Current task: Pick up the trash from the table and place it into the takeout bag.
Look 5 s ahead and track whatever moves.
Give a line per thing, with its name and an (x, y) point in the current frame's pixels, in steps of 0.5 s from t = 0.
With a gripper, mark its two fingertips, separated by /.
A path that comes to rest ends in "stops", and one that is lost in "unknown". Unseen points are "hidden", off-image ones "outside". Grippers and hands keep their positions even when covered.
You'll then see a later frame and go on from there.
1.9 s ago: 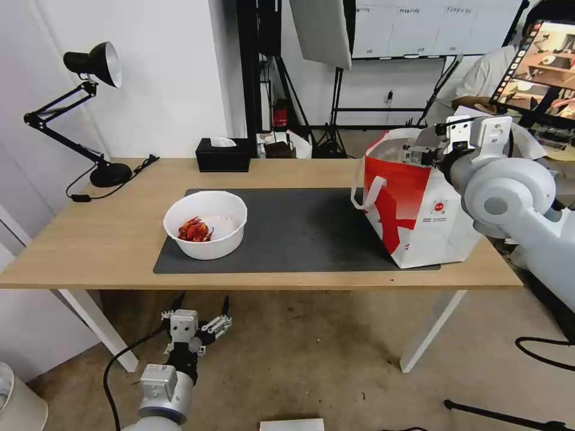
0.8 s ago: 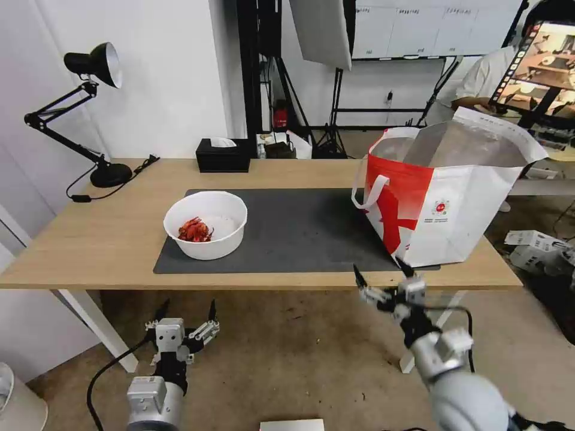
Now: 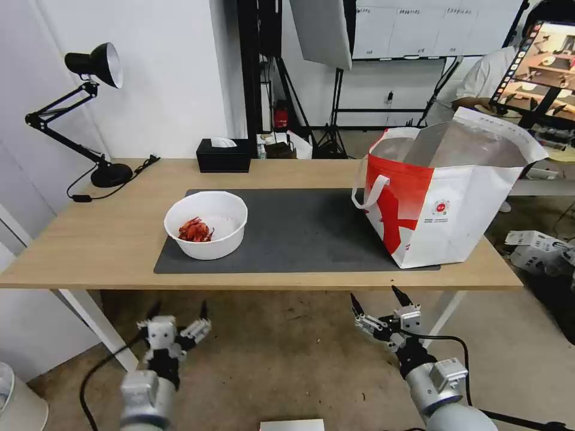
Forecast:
white bowl with crayfish shells: (206, 224) (206, 224) (206, 224) (206, 224) (206, 225) (206, 225) (207, 202) (208, 180) (216, 183) (224, 189) (265, 165)
robot's left gripper: (160, 304)/(206, 302) (131, 247)/(174, 244) (149, 231)/(183, 219) (145, 235)/(178, 222) (164, 235)/(188, 225) (175, 233)/(182, 230) (179, 227)/(179, 227) (172, 175)/(172, 175) (186, 165)/(186, 165) (193, 173)/(193, 173) (211, 159)/(211, 159)

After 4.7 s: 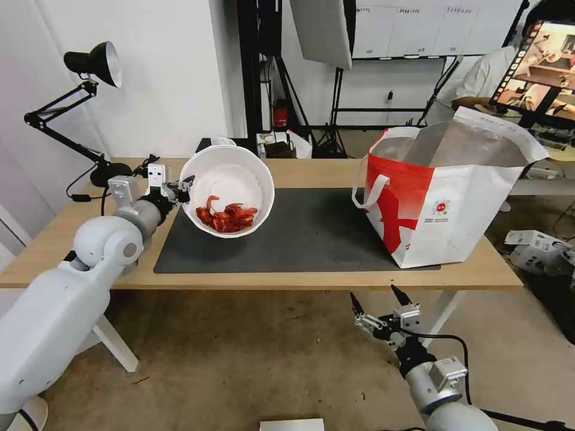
white bowl with crayfish shells: (227, 191) (284, 151) (341, 112) (392, 84) (420, 102) (443, 131) (456, 148) (434, 181) (420, 190) (412, 192) (412, 192)
robot's left gripper: (193, 175)/(193, 175) (224, 142)/(224, 142) (296, 79)/(297, 79) (348, 67)/(349, 67) (374, 85)/(374, 85) (402, 105)/(403, 105) (413, 124)/(413, 124) (407, 137)/(427, 141) (396, 130)/(440, 139) (350, 100)/(396, 109) (257, 132)/(299, 138)

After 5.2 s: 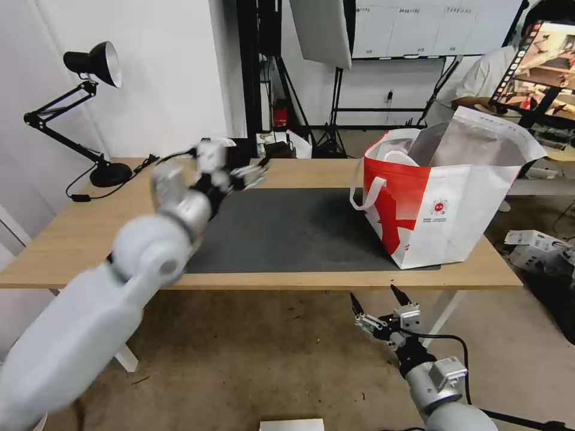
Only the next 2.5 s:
robot's left gripper: (223, 154)/(265, 160) (192, 209)/(234, 212) (178, 253)/(219, 252) (173, 281)/(214, 278) (174, 286)/(216, 282) (175, 286)/(216, 282)

